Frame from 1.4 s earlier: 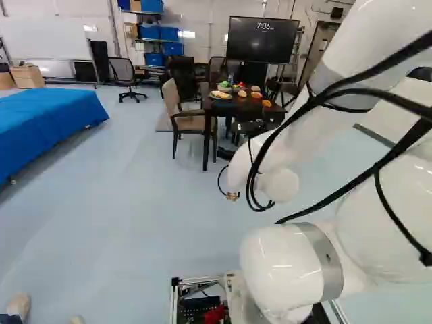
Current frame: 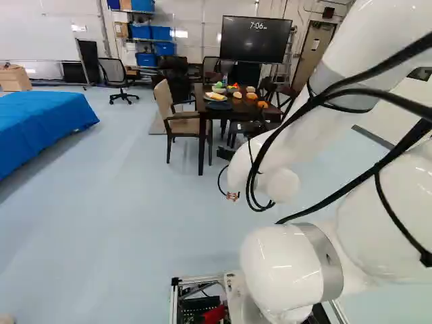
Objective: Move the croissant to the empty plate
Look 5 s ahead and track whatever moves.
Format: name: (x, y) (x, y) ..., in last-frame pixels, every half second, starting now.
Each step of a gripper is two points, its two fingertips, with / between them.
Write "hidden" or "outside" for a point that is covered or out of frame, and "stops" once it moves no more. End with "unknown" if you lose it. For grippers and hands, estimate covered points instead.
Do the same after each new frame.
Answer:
golden brown croissant: (263, 105) (259, 108) (256, 111) (254, 115) (256, 119) hidden hidden hidden hidden hidden hidden
robot's right gripper: (223, 149)/(252, 148) (223, 149)/(252, 148) (223, 149)/(252, 148) (223, 149)/(252, 148) (223, 149)/(252, 148) (223, 149)/(252, 148) (223, 149)/(252, 148) (223, 149)/(252, 148) (223, 149)/(252, 148) (223, 148)/(252, 148) (227, 139)/(255, 139)

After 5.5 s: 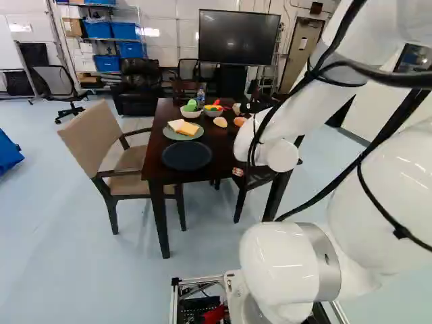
robot's right gripper: (234, 131)/(262, 133) (242, 125)/(269, 127) (248, 122)/(275, 124) (250, 122)/(276, 124) (252, 123)/(277, 126) (254, 127)/(280, 130) (257, 131)/(282, 131) (260, 132)/(285, 129) (263, 132)/(288, 129) (262, 134)/(285, 132) (260, 139)/(283, 137)

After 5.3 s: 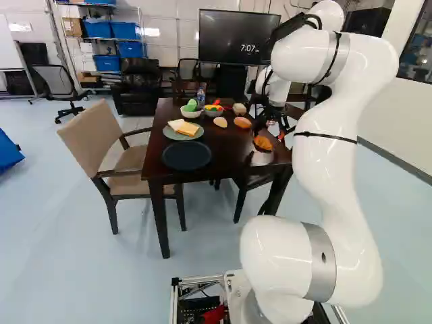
golden brown croissant: (263, 142) (263, 142) (264, 143) (265, 143) (265, 143) (263, 141) (257, 137) (248, 131) (238, 131) (227, 131) (216, 132)
robot's right gripper: (257, 141)/(279, 139) (255, 142)/(277, 139) (256, 142)/(275, 140) (259, 143)/(272, 142) (260, 143)/(271, 142) (259, 141)/(271, 140) (251, 137)/(263, 136) (242, 132)/(254, 131) (233, 131)/(245, 130) (222, 132)/(234, 130) (210, 133)/(222, 131)

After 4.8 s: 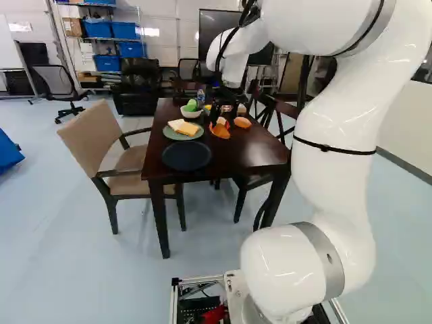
golden brown croissant: (220, 132) (211, 134) (201, 139) (193, 146) (189, 150) stops
robot's right gripper: (214, 132)/(227, 130) (204, 134)/(216, 132) (194, 141)/(206, 138) (187, 147)/(199, 144) (184, 153)/(196, 149) (179, 152)/(201, 145) (178, 150)/(202, 143) (183, 144)/(208, 138) (194, 139)/(219, 134) (211, 135)/(236, 128) (213, 136)/(238, 129)

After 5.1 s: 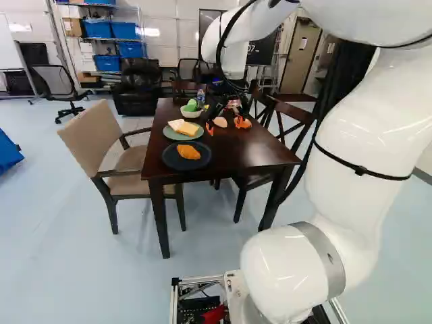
golden brown croissant: (188, 152) (189, 151) (190, 146) (190, 140) (191, 136) stops
robot's right gripper: (213, 136)/(238, 129) (213, 136)/(238, 129) (213, 136)/(238, 129) (213, 136)/(238, 129) (213, 136)/(238, 129) (213, 136)/(238, 129) (213, 136)/(238, 129) (212, 137)/(238, 131) (212, 140)/(238, 133) (212, 143)/(238, 136) (213, 145)/(239, 139)

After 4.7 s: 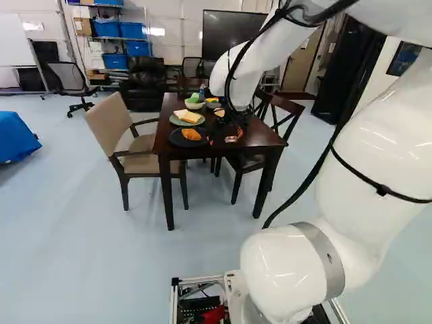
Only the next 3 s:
robot's right gripper: (212, 144)/(238, 137) (214, 146)/(239, 140) (216, 147)/(242, 143) (218, 148)/(246, 145) (221, 148)/(249, 147) (222, 148)/(251, 148) (223, 149)/(252, 148)

